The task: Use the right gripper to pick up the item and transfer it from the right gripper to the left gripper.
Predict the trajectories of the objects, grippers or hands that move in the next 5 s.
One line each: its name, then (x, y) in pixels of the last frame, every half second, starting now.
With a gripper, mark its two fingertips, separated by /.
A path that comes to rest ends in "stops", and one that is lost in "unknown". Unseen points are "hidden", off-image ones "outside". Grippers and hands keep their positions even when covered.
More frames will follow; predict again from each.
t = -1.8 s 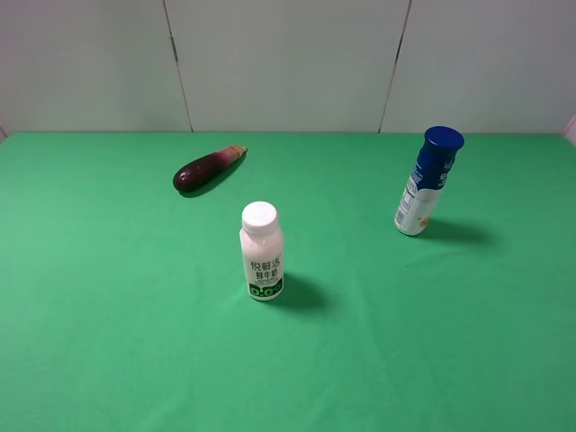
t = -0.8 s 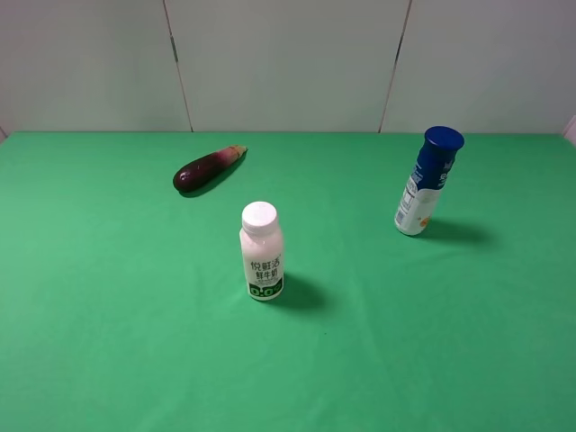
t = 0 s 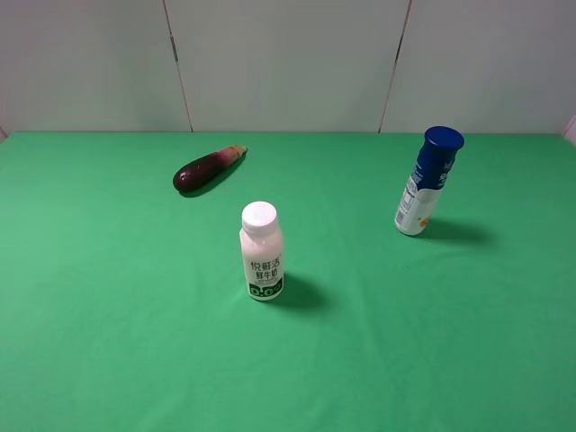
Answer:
blue and white bottle: (427, 183) (427, 183) (427, 183) (427, 183) (427, 183) (427, 183) (427, 183) (427, 183) (427, 183) (426, 160) (410, 124)
right gripper: outside (559, 109)/(572, 103) (455, 91)/(540, 84) (417, 121)/(491, 119) (400, 155)/(469, 153) (397, 170)/(464, 169) (397, 173)/(464, 172) (403, 175)/(458, 174) (410, 176)/(450, 175) (410, 152)/(451, 153) (397, 110)/(438, 120)

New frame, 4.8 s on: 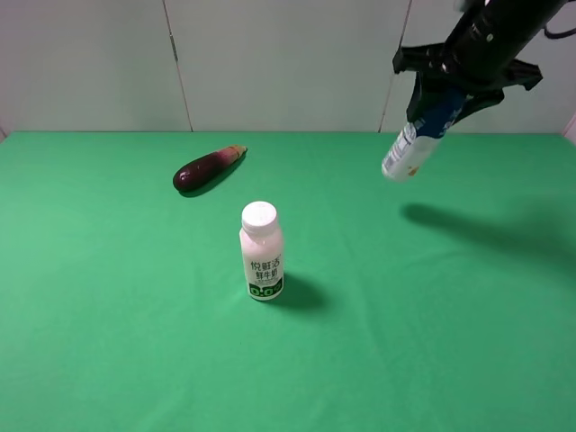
blue and white bottle: (426, 129) (386, 117) (338, 109) (325, 86) (319, 88) (318, 93) (317, 97) (318, 101) stops
left gripper: outside outside outside outside outside outside outside (131, 138)/(83, 95) (196, 121)/(164, 56) (260, 103)/(244, 17) (284, 130)/(269, 49)
right gripper: (409, 120)/(453, 122) (377, 96)/(416, 116) (334, 86)/(368, 113) (325, 61)/(355, 94) (320, 61)/(349, 96) (318, 68)/(347, 101) (318, 71)/(347, 104) (318, 76)/(347, 108) stops

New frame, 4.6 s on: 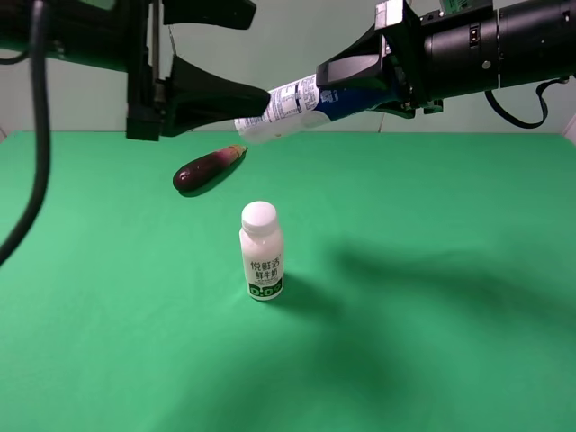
left gripper: (268, 101)/(254, 13) (286, 134)/(271, 54) (302, 157)/(287, 84) (310, 153)/(295, 80) (319, 149)/(304, 77) (317, 149)/(304, 76) (316, 143)/(303, 83) (316, 138)/(301, 89) stops
right gripper: (318, 76)/(347, 108) (318, 81)/(347, 111) (318, 85)/(347, 113) (318, 85)/(347, 113) (317, 85)/(347, 113) (317, 85)/(347, 113) (317, 83)/(347, 112) (318, 81)/(347, 111) (316, 70)/(348, 104) (317, 15)/(364, 62) (395, 11)/(459, 32)

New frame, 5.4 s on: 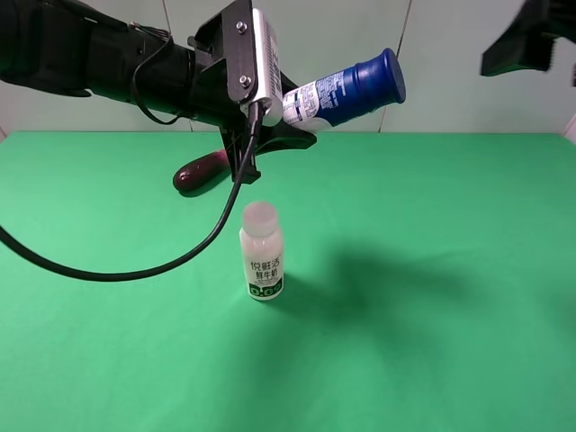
blue and white bottle: (324, 101) (324, 101) (324, 100) (323, 99) (323, 99) (323, 99) (323, 99) (323, 99) (323, 99) (313, 101) (261, 111)
left gripper: (315, 139)/(301, 92) (315, 139)/(301, 92) (316, 139)/(300, 91) (317, 139)/(299, 91) (317, 139)/(299, 91) (317, 139)/(299, 91) (316, 139)/(299, 91) (316, 139)/(299, 91) (316, 139)/(299, 91) (308, 139)/(289, 93) (266, 140)/(244, 104)

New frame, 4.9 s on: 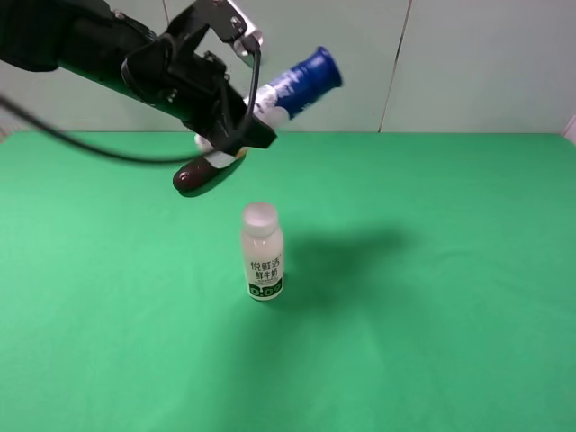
blue and white bottle: (269, 109) (217, 120) (190, 143) (163, 167) (135, 185) (107, 193) (95, 211) (95, 225) stops
left gripper: (273, 140)/(250, 104) (232, 140)/(210, 105) (207, 161)/(184, 130) (182, 182)/(157, 155) (154, 198)/(128, 174) (127, 204)/(101, 182) (116, 221)/(90, 201) (116, 234)/(89, 216) (87, 201)/(60, 183) (51, 156)/(24, 138) (17, 128)/(0, 110)

